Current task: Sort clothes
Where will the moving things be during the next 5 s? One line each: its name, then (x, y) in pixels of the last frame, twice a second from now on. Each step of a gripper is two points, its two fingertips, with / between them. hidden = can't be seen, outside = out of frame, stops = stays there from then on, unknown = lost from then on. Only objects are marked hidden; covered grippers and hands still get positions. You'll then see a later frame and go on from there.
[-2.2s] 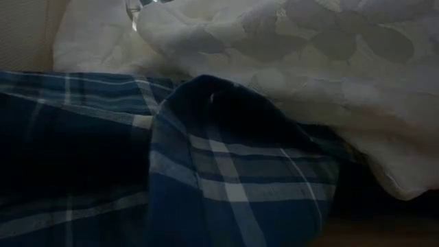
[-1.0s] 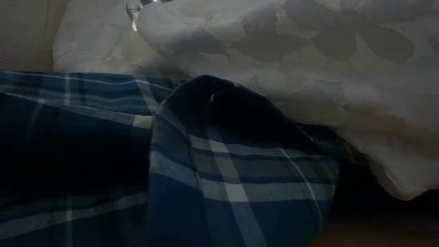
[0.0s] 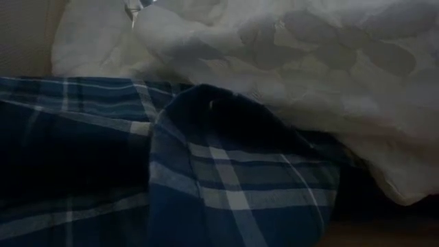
white floral garment: (280, 67) (284, 64) (299, 48) (302, 22) (291, 19) (286, 22) (283, 25) (281, 27) (279, 29) (268, 27) (244, 20)
blue plaid shirt: (189, 167) (189, 166) (192, 159) (210, 140) (214, 136) stops

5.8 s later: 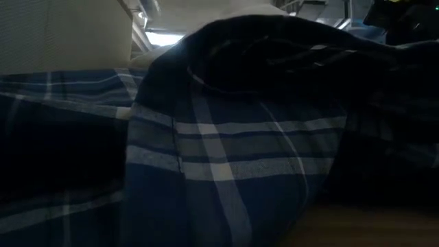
white floral garment: (206, 8) (150, 27) (155, 15) hidden hidden hidden hidden hidden hidden hidden hidden
right gripper: (391, 58)/(415, 58) (391, 58)/(415, 58) (390, 58)/(414, 58) (384, 58)/(408, 58) (384, 58)/(408, 58) (382, 58)/(406, 58) (376, 60)/(400, 60) (367, 65)/(391, 65) (368, 63)/(392, 63) (374, 51)/(394, 51) (341, 29)/(360, 36)

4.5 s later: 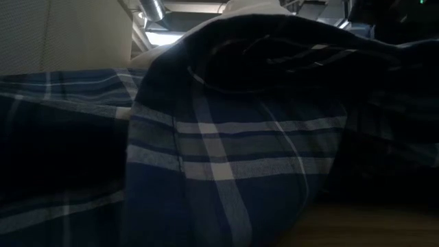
plain beige garment: (233, 40) (233, 40) (233, 40) (233, 40) (236, 40) (244, 39) (250, 37) (253, 34) (255, 32) (255, 32) (236, 46)
left gripper: outside outside outside (194, 8)/(222, 13) outside outside (223, 27)/(261, 21) outside outside outside (213, 33)/(233, 33)
right gripper: (374, 51)/(394, 51) (341, 29)/(360, 36) (320, 17)/(340, 29) (348, 7)/(358, 33) (358, 21)/(370, 43) (358, 24)/(370, 44) (357, 26)/(370, 45) (357, 25)/(369, 45) (357, 25)/(369, 45) (357, 24)/(367, 44) (356, 22)/(363, 42)

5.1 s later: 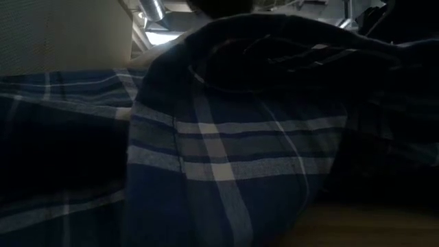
blue plaid shirt: (214, 136) (213, 129) (212, 141) (213, 148) stops
plain beige garment: (233, 48) hidden (259, 40) (217, 35) (188, 35) hidden hidden hidden hidden hidden hidden
dark olive garment: hidden hidden (199, 77) (209, 60) (229, 44) (225, 47) (197, 64) (178, 75) stops
left gripper: (213, 33)/(233, 33) (203, 54)/(224, 54) (246, 22)/(257, 24) outside outside outside outside outside outside outside outside
right gripper: (356, 22)/(362, 41) (355, 22)/(367, 41) (352, 25)/(357, 49) (351, 26)/(348, 54) (349, 26)/(336, 55) (348, 27)/(328, 55) stops

